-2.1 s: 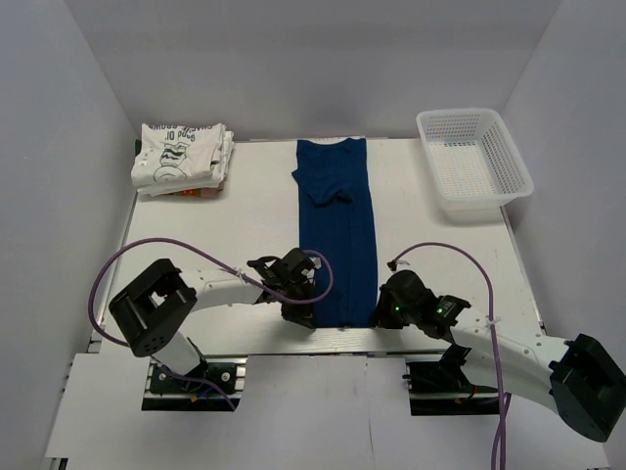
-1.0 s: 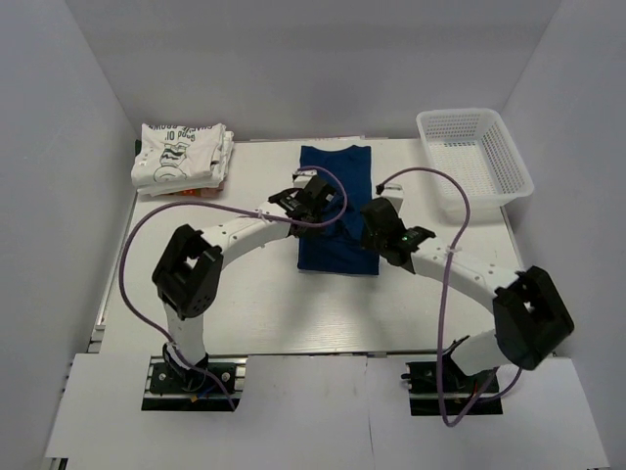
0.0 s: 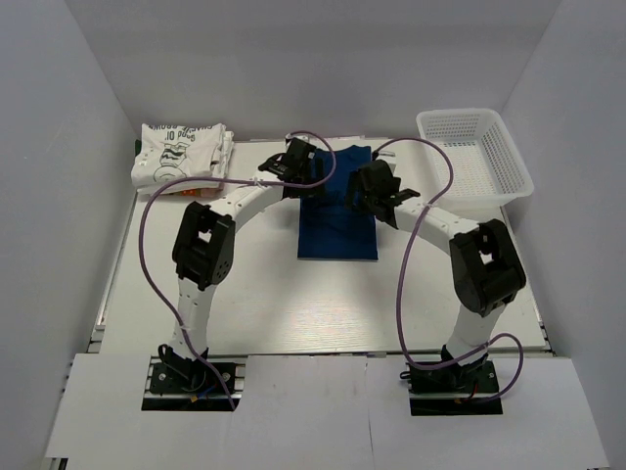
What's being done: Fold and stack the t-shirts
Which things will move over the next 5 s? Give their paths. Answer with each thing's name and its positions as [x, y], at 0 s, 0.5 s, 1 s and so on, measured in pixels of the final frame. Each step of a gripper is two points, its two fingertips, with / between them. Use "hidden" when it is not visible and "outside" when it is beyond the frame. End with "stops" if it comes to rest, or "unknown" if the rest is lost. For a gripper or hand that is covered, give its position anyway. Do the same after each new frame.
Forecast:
blue t-shirt with cartoon print: [336, 204] [336, 204] [336, 204] [336, 204] [336, 204] [337, 204] [337, 207] [333, 225] [333, 224] [330, 213] [328, 210]
robot's left gripper: [290, 194]/[320, 192] [248, 243]/[280, 236] [240, 257]/[272, 247] [263, 255]/[294, 250] [292, 253]/[307, 252] [306, 258]/[307, 258] [304, 259]/[305, 259] [304, 267]/[305, 267] [300, 221]/[301, 221] [292, 183]/[293, 183] [286, 176]/[287, 176]
robot's right gripper: [350, 201]/[378, 205] [320, 220]/[345, 218] [313, 185]/[338, 182] [346, 187]/[374, 187] [367, 249]/[395, 253] [365, 250]/[389, 255] [375, 258]/[375, 258] [377, 268]/[377, 268] [377, 212]/[377, 212] [370, 181]/[370, 181] [360, 176]/[360, 176]

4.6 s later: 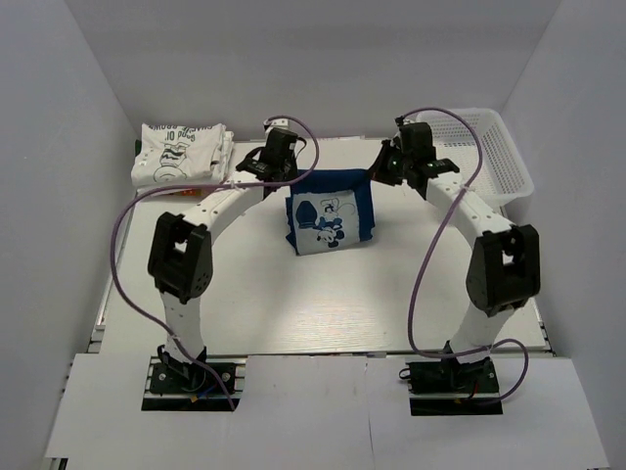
blue t-shirt with cartoon print: [330, 210] [328, 211] [328, 211] [328, 211] [328, 211] [327, 211] [327, 210] [329, 209] [295, 196] [251, 175] [228, 150]
robot's left gripper: [290, 175]/[291, 175] [287, 177]/[288, 177] [262, 193]/[290, 185] [300, 202]/[325, 195] [297, 216]/[322, 210] [285, 212]/[313, 208] [287, 210]/[312, 209] [306, 208]/[307, 208] [274, 181]/[275, 181] [236, 152]/[236, 152] [215, 124]/[215, 124]
robot's right gripper: [367, 174]/[367, 174] [360, 181]/[361, 181] [350, 187]/[372, 191] [338, 212]/[355, 215] [342, 219]/[358, 224] [352, 221]/[372, 221] [358, 236]/[379, 237] [363, 233]/[385, 233] [367, 234]/[391, 234] stops

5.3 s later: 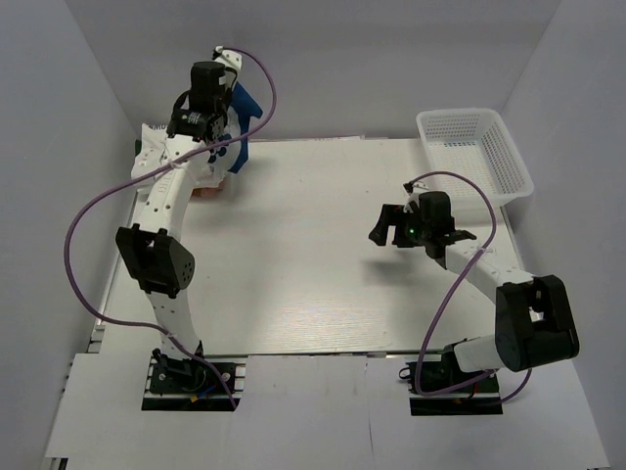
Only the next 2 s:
blue t-shirt with cartoon print: [223, 133] [201, 142] [187, 149] stops
robot's left gripper: [203, 107]/[204, 107] [170, 111]/[171, 111] [141, 144]/[159, 144] [132, 143]/[163, 137] [179, 193]/[209, 180]
robot's right gripper: [371, 235]/[396, 235] [371, 240]/[397, 241] [371, 238]/[396, 240] [368, 237]/[393, 239] [379, 241]/[404, 245]

